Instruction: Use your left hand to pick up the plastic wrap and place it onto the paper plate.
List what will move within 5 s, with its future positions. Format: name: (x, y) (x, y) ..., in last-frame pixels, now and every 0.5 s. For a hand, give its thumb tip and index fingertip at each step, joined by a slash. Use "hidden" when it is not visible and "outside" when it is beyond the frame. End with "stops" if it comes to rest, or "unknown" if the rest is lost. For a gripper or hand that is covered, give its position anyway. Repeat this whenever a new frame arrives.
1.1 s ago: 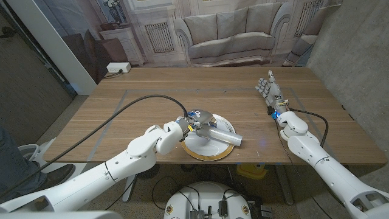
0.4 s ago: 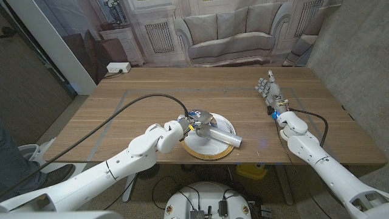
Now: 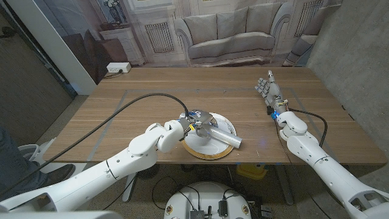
left robot hand: (207, 137)/(215, 128) (207, 137)/(215, 128) (208, 137)/(215, 128) (209, 138)/(215, 127) (211, 138)/(215, 126) (214, 137)/(215, 124) (216, 136)/(216, 121) (217, 133)/(217, 118) (218, 131)/(218, 114) (218, 127)/(218, 109) (219, 123)/(219, 105)

